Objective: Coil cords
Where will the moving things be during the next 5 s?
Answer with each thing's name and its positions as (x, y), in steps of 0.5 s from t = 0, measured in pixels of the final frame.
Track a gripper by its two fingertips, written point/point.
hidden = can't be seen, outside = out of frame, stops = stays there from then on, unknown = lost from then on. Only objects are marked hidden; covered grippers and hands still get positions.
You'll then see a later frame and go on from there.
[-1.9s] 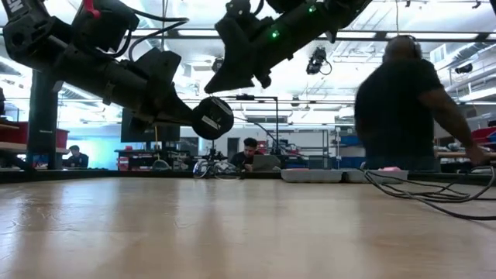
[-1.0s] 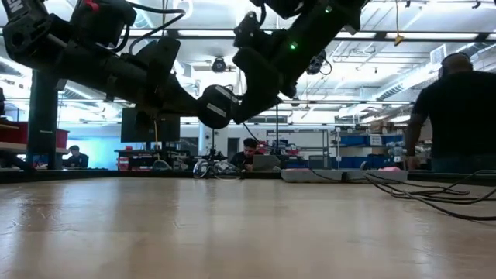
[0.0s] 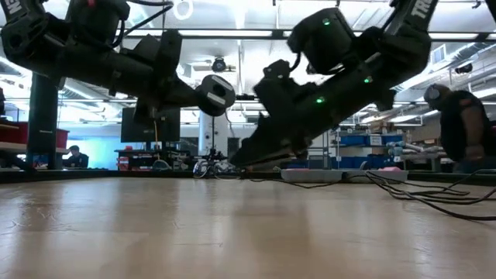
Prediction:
black spool with white labels: (215, 95) (209, 75) (208, 74) (208, 71) (211, 69) (214, 87) (215, 112) (219, 109) (227, 89) (228, 89) (223, 106)
thin black cord: (379, 185) (387, 185) (386, 184) (386, 184) (384, 185) (385, 186) (389, 185) (385, 184) (380, 183) (378, 183) (363, 185)
robot's left gripper: (205, 101)/(205, 101) (199, 82)/(199, 82) (199, 81)/(199, 81) (199, 79)/(199, 79) (200, 75)/(200, 75) (205, 100)/(205, 100) (205, 115)/(205, 115) (206, 115)/(206, 115) (217, 89)/(217, 89) (216, 96)/(216, 96) (209, 113)/(209, 113)
robot's right gripper: (235, 162)/(238, 164) (283, 136)/(286, 138) (253, 115)/(257, 117) (246, 119)/(250, 120) (243, 127)/(244, 127) (179, 123)/(179, 123) (199, 94)/(199, 94) (208, 80)/(208, 80) (194, 61)/(194, 61) (193, 62)/(193, 62) (227, 75)/(227, 75)

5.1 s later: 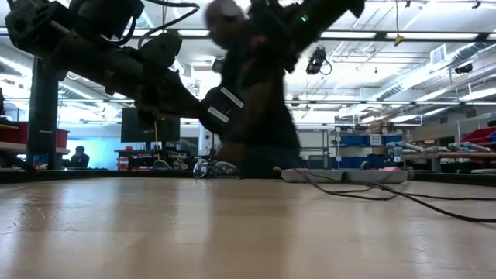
black spool with white labels: (222, 109) (224, 105) (224, 103) (223, 102) (222, 100) (224, 94) (225, 92) (221, 101) (219, 99) (220, 93) (222, 85)
thin black cord: (359, 185) (339, 184) (334, 182) (330, 182) (327, 182) (326, 182) (326, 182) (328, 180) (337, 176) (341, 177) (343, 179)
robot's left gripper: (209, 114)/(209, 114) (211, 110)/(211, 110) (211, 108)/(211, 108) (208, 113)/(208, 113) (211, 104)/(211, 104) (213, 98)/(213, 98) (213, 97)/(213, 97) (210, 102)/(210, 102) (205, 108)/(205, 108) (210, 93)/(210, 93) (211, 91)/(211, 91)
robot's right gripper: (243, 88)/(243, 88) (272, 140)/(274, 140) (271, 97)/(274, 98) (261, 70)/(263, 75) (273, 127)/(276, 131) (251, 118)/(253, 120) (231, 139)/(235, 141) (211, 115)/(211, 115) (258, 99)/(259, 99) (325, 180)/(328, 181) (307, 132)/(311, 135)

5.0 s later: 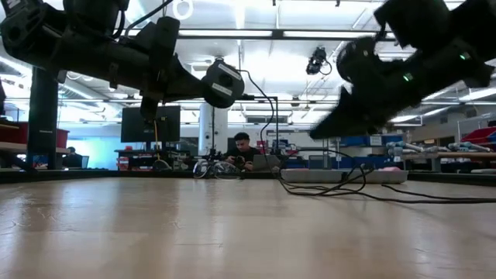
black spool with white labels: (222, 85) (223, 82) (224, 78) (224, 76) (221, 74) (230, 77) (240, 72) (237, 66) (232, 61) (226, 56) (225, 48)
robot's left gripper: (211, 91)/(211, 91) (212, 88)/(212, 88) (213, 86)/(213, 86) (214, 82)/(214, 82) (209, 80)/(209, 80) (219, 85)/(219, 85) (233, 81)/(233, 81) (215, 73)/(215, 73) (214, 73)/(214, 73) (214, 64)/(214, 64) (216, 63)/(216, 63)
robot's right gripper: (307, 132)/(311, 135) (271, 128)/(275, 128) (261, 123)/(262, 123) (262, 135)/(262, 135) (264, 152)/(264, 152) (298, 169)/(298, 169) (323, 135)/(323, 137) (320, 120)/(321, 121) (281, 118)/(283, 119) (295, 118)/(297, 119) (284, 89)/(286, 93)

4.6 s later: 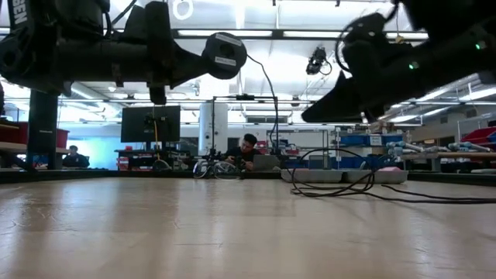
black spool with white labels: (225, 55) (226, 46) (226, 37) (229, 37) (229, 37) (228, 55) (235, 94) (234, 104) (229, 71) (213, 69) (206, 69)
thin black cord: (344, 174) (344, 174) (344, 173) (344, 173) (344, 173) (341, 174) (338, 177) (340, 176) (337, 175) (334, 176) (333, 176)
robot's left gripper: (215, 65)/(215, 65) (216, 61)/(216, 61) (217, 48)/(218, 48) (220, 48)/(220, 48) (220, 48)/(220, 48) (221, 61)/(221, 61) (225, 99)/(225, 99) (226, 108)/(226, 108) (210, 80)/(210, 80) (196, 78)/(196, 78) (196, 76)/(196, 76)
robot's right gripper: (303, 116)/(306, 118) (279, 84)/(282, 90) (274, 88)/(276, 94) (271, 107)/(274, 108) (273, 108)/(273, 108) (234, 122)/(234, 122) (217, 94)/(217, 94) (270, 103)/(271, 103) (262, 127)/(264, 128) (252, 112)/(255, 114) (234, 118)/(239, 121)

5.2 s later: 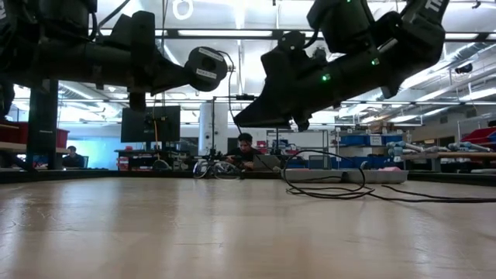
black spool with white labels: (206, 69) (211, 60) (216, 58) (234, 87) (234, 85) (232, 73) (229, 97) (222, 101) (221, 87) (219, 72) (208, 69)
thin black cord: (333, 176) (332, 175) (332, 176) (334, 175) (334, 174) (337, 174) (339, 174) (337, 171) (342, 176) (346, 181) (343, 177)
robot's left gripper: (196, 76)/(196, 76) (202, 68)/(202, 68) (207, 66)/(207, 66) (227, 92)/(227, 92) (226, 93)/(226, 93) (223, 75)/(223, 75) (214, 106)/(214, 106) (211, 103)/(211, 103) (206, 94)/(206, 94) (210, 75)/(210, 75) (197, 76)/(197, 76)
robot's right gripper: (235, 120)/(238, 123) (238, 124)/(238, 124) (227, 121)/(227, 121) (217, 115)/(217, 115) (223, 121)/(223, 121) (244, 141)/(244, 141) (253, 112)/(253, 112) (253, 111)/(253, 111) (293, 149)/(293, 149) (317, 176)/(318, 176) (307, 130)/(310, 132)

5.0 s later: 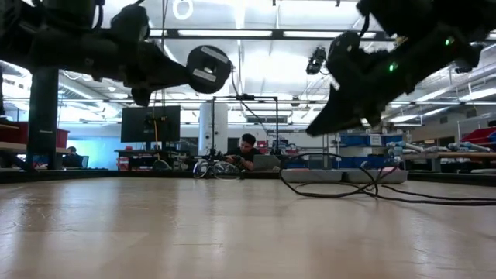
black spool with white labels: (208, 69) (208, 68) (208, 64) (209, 60) (208, 58) (214, 95) (218, 96) (205, 72) (196, 71) (197, 67) (200, 61)
robot's left gripper: (197, 76)/(197, 76) (198, 73)/(198, 73) (198, 71)/(198, 71) (198, 67)/(198, 67) (199, 66)/(199, 66) (203, 98)/(203, 98) (206, 100)/(206, 100) (194, 80)/(194, 80) (187, 76)/(187, 76) (188, 75)/(188, 75) (187, 68)/(187, 68)
robot's right gripper: (307, 130)/(310, 132) (274, 84)/(277, 89) (244, 98)/(249, 98) (253, 113)/(253, 113) (222, 129)/(222, 129) (198, 91)/(198, 91) (243, 101)/(243, 101) (253, 128)/(254, 128) (241, 121)/(243, 123) (224, 121)/(232, 124) (223, 126)/(230, 130)

